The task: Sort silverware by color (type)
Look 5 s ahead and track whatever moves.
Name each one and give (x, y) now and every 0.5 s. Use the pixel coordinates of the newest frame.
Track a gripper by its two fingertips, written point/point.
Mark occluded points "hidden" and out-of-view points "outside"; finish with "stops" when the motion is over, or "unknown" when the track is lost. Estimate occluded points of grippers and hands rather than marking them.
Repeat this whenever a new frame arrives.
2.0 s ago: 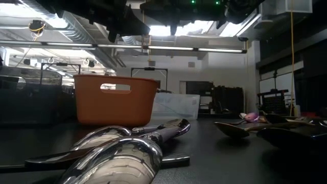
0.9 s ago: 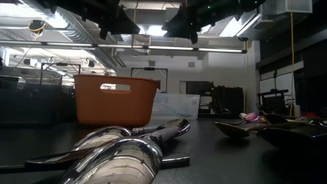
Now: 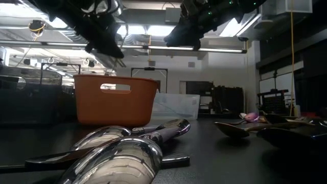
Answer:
slim gold spoon: (119, 50) (115, 64) (118, 85) hidden hidden hidden hidden hidden hidden hidden (112, 70)
robot's left gripper: (122, 58)/(123, 58) (118, 70)/(118, 69) (120, 93)/(121, 93) (117, 101)/(118, 101) (115, 101)/(118, 100) (116, 100)/(119, 100) (124, 93)/(128, 92) (122, 105)/(126, 104) (122, 109)/(125, 109) (124, 100)/(125, 100) (128, 76)/(129, 75)

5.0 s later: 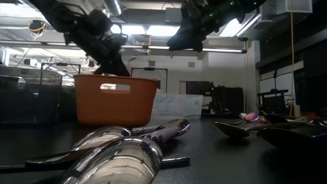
slim gold spoon: (112, 70) (102, 73) (96, 81) hidden hidden hidden hidden hidden hidden hidden hidden
iridescent pink spoon: (245, 120) (245, 120) (245, 120) (245, 120) (245, 120) (245, 120) (245, 120) (245, 120) (245, 120) (247, 121) (222, 104)
robot's left gripper: (128, 76)/(129, 75) (116, 75)/(117, 74) (114, 83)/(115, 81) (113, 84)/(116, 81) (121, 78)/(123, 75) (130, 71)/(131, 69) (137, 62)/(138, 60) stops
robot's right gripper: (168, 45)/(170, 49) (168, 45)/(170, 49) (168, 45)/(170, 49) (170, 49)/(172, 53) (177, 58)/(180, 62) (214, 85)/(216, 86) (227, 89)/(223, 89) (246, 115)/(238, 113) (248, 123)/(240, 121) (247, 126)/(245, 125) (220, 109)/(220, 109)

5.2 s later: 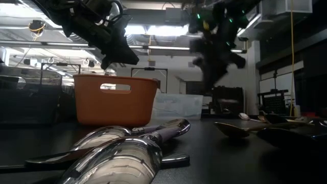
iridescent pink spoon: (204, 93) (170, 60) (170, 85) (173, 101) (175, 109) stops
robot's left gripper: (137, 63)/(138, 61) (137, 63)/(138, 61) (136, 64)/(138, 62) (136, 65)/(138, 63) (136, 65)/(138, 63) (122, 61)/(123, 59) (84, 68)/(84, 68) (83, 80)/(83, 80) (87, 86)/(87, 86) (101, 82)/(101, 82) (95, 83)/(95, 83)
robot's right gripper: (203, 91)/(202, 91) (166, 58)/(166, 58) (168, 85)/(168, 85) (168, 94)/(169, 94) stops

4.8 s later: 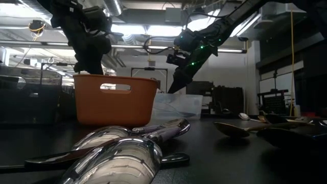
robot's left gripper: (103, 80)/(103, 80) (89, 87)/(89, 87) (99, 90)/(99, 90) (101, 88)/(101, 88) (108, 86)/(108, 86) (125, 75)/(125, 75) (130, 70)/(130, 70) (132, 67)/(132, 67) stops
robot's right gripper: (168, 94)/(169, 93) (168, 94)/(169, 93) (168, 94)/(169, 93) (168, 94)/(169, 93) (180, 76)/(181, 76) (222, 60)/(223, 61) (254, 79)/(255, 79) (274, 113)/(277, 112) (285, 123)/(288, 121) (282, 126)/(284, 124) (282, 125)/(283, 125)

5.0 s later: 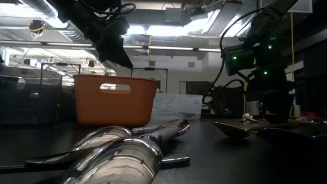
copper spoon: (271, 122) (268, 116) (219, 84) (187, 53) (166, 32) (155, 15) (156, 10) (155, 11) (152, 11) (149, 11) (145, 17)
robot's left gripper: (132, 67)/(132, 67) (132, 67)/(132, 67) (132, 67)/(132, 66) (136, 61)/(137, 58) (147, 39)/(148, 34) (153, 22)/(153, 16) (154, 17)/(154, 11) (154, 17)/(154, 11) (154, 16)/(154, 11) (154, 18)/(154, 13) (153, 21)/(153, 19)
robot's right gripper: (282, 125)/(283, 125) (271, 118)/(271, 118) (228, 88)/(228, 88) (192, 60)/(192, 60) (173, 42)/(173, 42) (159, 23)/(159, 23) (157, 20)/(157, 20) (158, 22)/(158, 22) (156, 19)/(156, 19) (152, 23)/(152, 23) (153, 24)/(153, 24)

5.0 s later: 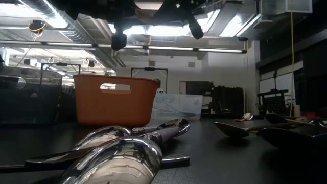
copper spoon: (145, 17) (144, 21) (138, 60) (127, 78) (118, 92) hidden hidden hidden hidden hidden hidden
robot's left gripper: (153, 21)/(153, 19) (154, 23)/(154, 22) (140, 59)/(140, 59) (122, 77)/(123, 77) (121, 93)/(122, 93) (121, 94)/(122, 93) (121, 94)/(123, 94) (116, 97)/(120, 95) (120, 91)/(124, 89) (129, 65)/(131, 63) (132, 50)/(134, 48)
robot's right gripper: (153, 24)/(153, 24) (154, 28)/(151, 20) (166, 35)/(163, 27) (187, 62)/(185, 57) (186, 68)/(184, 64) (186, 68)/(184, 64) (186, 68)/(184, 64) (185, 68)/(184, 64) (191, 69)/(190, 65) (202, 63)/(202, 60) (227, 59)/(231, 57)

